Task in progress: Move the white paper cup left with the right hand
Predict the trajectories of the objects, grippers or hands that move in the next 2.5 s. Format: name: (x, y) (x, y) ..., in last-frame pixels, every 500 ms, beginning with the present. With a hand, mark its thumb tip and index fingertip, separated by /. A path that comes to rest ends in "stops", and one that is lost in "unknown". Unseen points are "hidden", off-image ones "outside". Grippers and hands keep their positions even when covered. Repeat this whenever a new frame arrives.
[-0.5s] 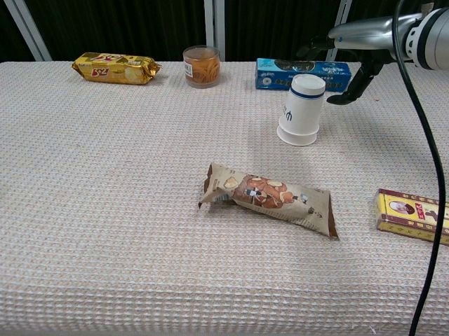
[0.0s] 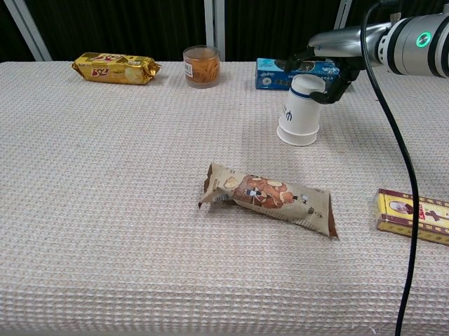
white paper cup: (302, 106) (302, 104) (300, 63) (274, 61) (256, 99) (257, 111)
right robot hand: (311, 96)/(287, 69) (311, 93)/(290, 77) (315, 49)/(289, 29) (286, 47)/(263, 28) (263, 89)/(242, 72) (263, 102)/(243, 85)

